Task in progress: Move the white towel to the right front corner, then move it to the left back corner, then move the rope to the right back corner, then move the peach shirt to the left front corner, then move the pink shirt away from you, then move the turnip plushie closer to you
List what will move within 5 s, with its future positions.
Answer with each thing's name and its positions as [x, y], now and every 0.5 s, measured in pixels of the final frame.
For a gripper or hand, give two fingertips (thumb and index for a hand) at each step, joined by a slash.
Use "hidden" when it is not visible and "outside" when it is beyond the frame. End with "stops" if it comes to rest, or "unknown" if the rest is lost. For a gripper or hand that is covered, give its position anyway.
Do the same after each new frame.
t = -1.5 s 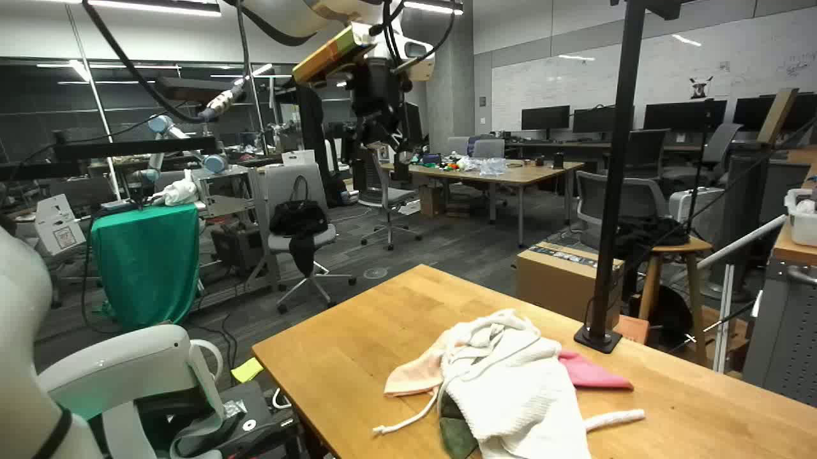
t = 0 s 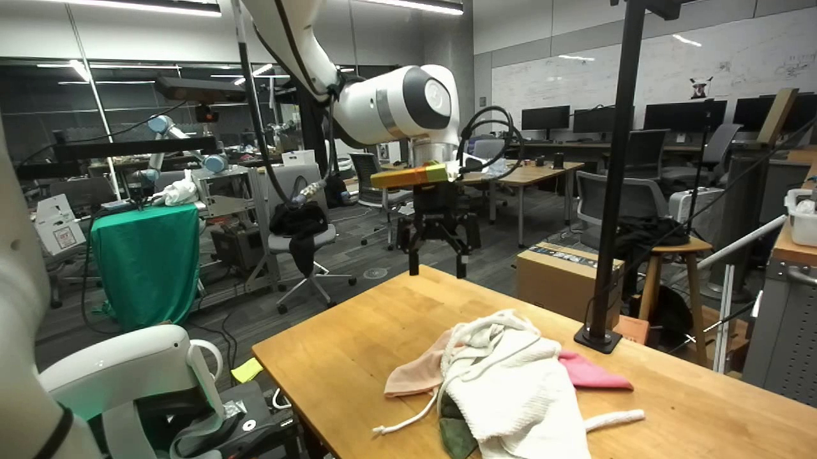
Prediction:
white towel: [516, 390] [516, 390] [516, 390] [516, 390] [516, 390] [516, 379] [516, 368] [518, 353] [550, 279] [594, 225] [645, 220]
translucent white hose: [536, 372] [536, 372] [536, 372] [536, 372] [536, 372] [534, 364] [533, 355] [532, 342] [553, 266] [582, 201] [619, 190]
gripper: [462, 278]/[418, 276] [479, 317]/[434, 313] [488, 348]/[443, 341] [498, 358]/[453, 350] [492, 361]/[469, 356] [477, 351]/[473, 351] [484, 321]/[480, 321] [522, 272]/[518, 273] [565, 198]/[561, 200] [600, 131]/[597, 134] [642, 103]/[639, 106]

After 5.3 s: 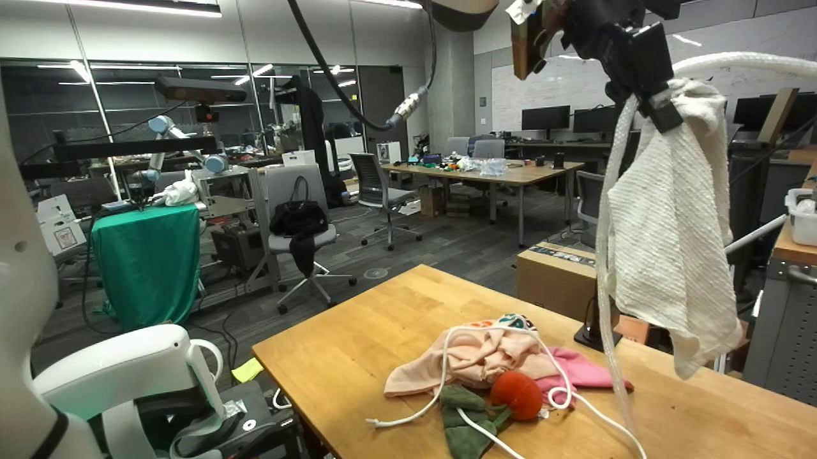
white towel: [673, 229] [750, 327] [790, 405] hidden hidden hidden hidden hidden hidden hidden hidden
translucent white hose: [641, 198] [681, 283] [731, 355] hidden hidden hidden hidden hidden hidden hidden hidden
gripper: [681, 127]/[678, 129] [796, 215]/[793, 217] outside outside outside outside [794, 425]/[738, 414] outside/[640, 441] outside outside outside

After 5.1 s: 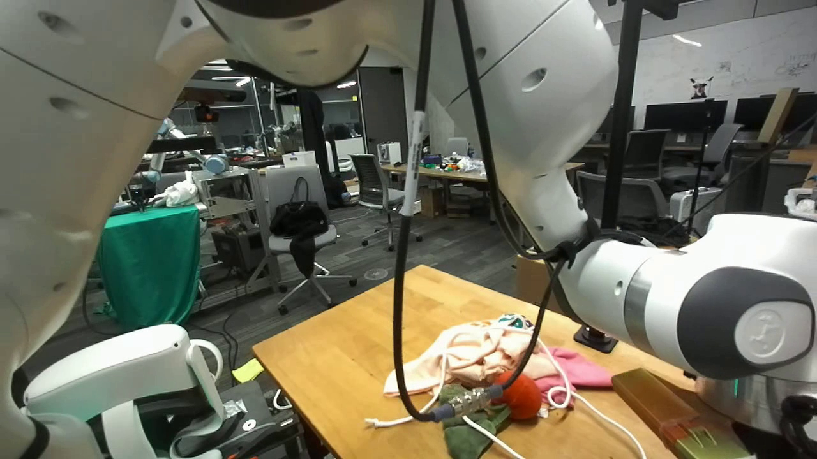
white towel: hidden hidden hidden hidden hidden [759, 433] [730, 383] [690, 324] [616, 285] [524, 262] [469, 254]
gripper: outside outside outside outside outside outside [804, 333]/[800, 330] [713, 255]/[711, 254] [631, 232]/[629, 231] [532, 210]/[530, 210] [466, 199]/[464, 199]

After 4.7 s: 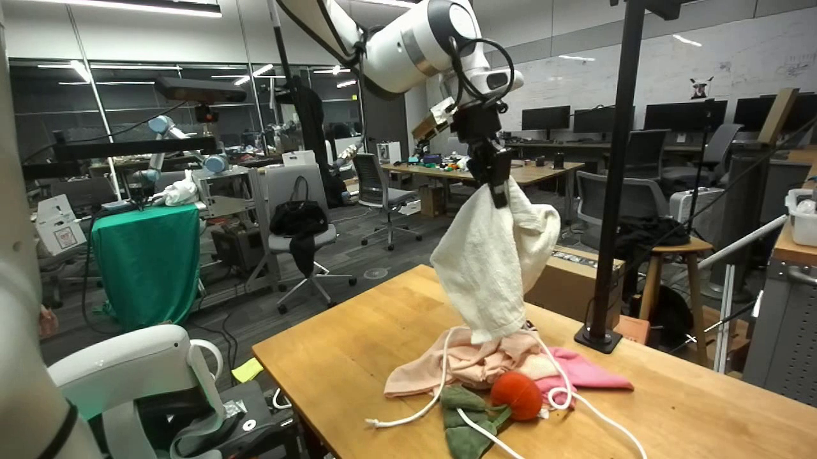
white towel: [493, 255] [457, 253] [421, 251] [406, 251] [403, 252] [409, 256] [414, 260] [418, 274] [420, 283] stops
human hand on the left: [54, 315]/[55, 328] [62, 305]/[61, 317] [70, 295]/[68, 305] [86, 283]/[83, 293] [108, 270]/[104, 279] [118, 265]/[114, 274] [118, 265]/[115, 274] [119, 269]/[115, 278] [120, 283]/[121, 291] outside outside
human hand on the right: outside outside [80, 182]/[96, 181] [111, 188]/[125, 186] [161, 197]/[173, 194] [181, 203]/[193, 201] outside outside outside outside outside
gripper: [504, 205]/[502, 206] [453, 197]/[451, 198] [422, 204]/[420, 204] [409, 209]/[407, 209] [405, 214]/[403, 214] [418, 224]/[417, 224] [422, 225]/[421, 224] [415, 238]/[406, 238] [422, 237]/[403, 239] [434, 232]/[414, 233] [437, 230]/[413, 230]

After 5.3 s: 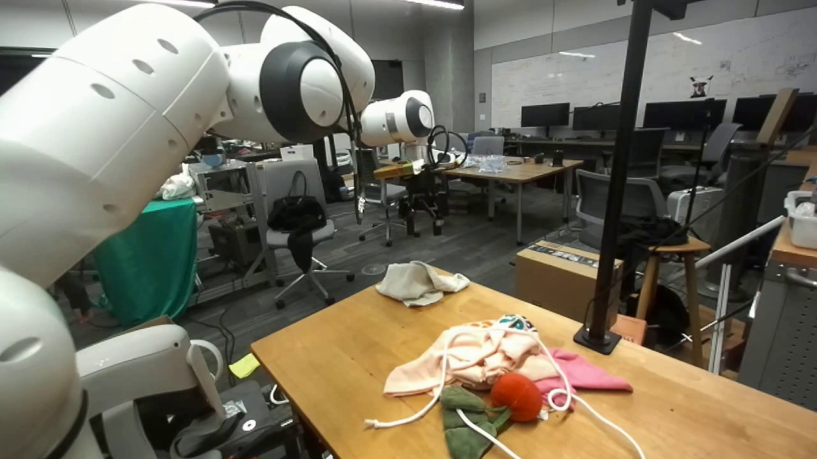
gripper: [439, 235]/[414, 235] [426, 249]/[400, 248] [421, 270]/[393, 267] [433, 281]/[403, 276] [439, 287]/[407, 280] [451, 289]/[419, 280] [477, 297]/[445, 286] [487, 322]/[457, 308] [483, 339]/[453, 324] [484, 344]/[456, 330] [477, 344]/[466, 337]

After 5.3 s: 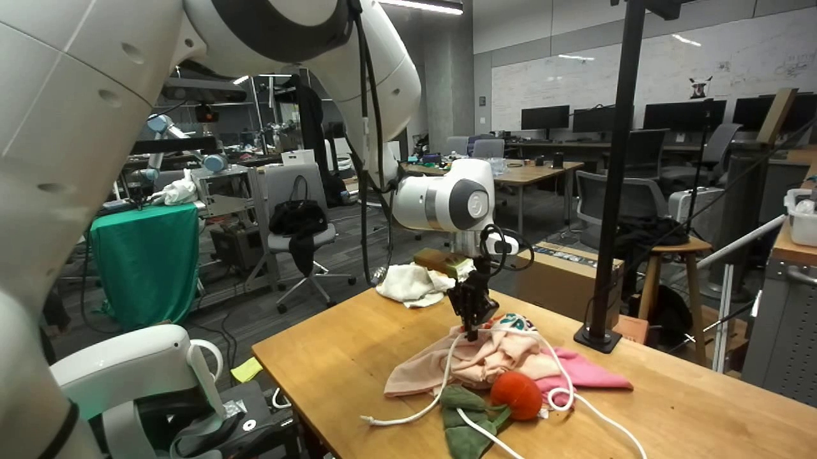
white rope: [506, 394] [516, 385] [526, 377] [537, 367] [546, 350] [562, 346] [571, 349] [581, 351] [588, 351] [608, 355] [627, 363]
gripper: [473, 340]/[471, 339] [476, 333]/[473, 331] [497, 309]/[495, 308] [519, 267]/[517, 267] [543, 231]/[541, 231] [574, 223]/[572, 223] [592, 230]/[591, 229] [615, 233]/[612, 232] [623, 235]/[622, 234] [660, 234]/[657, 233] [693, 245]/[690, 244]

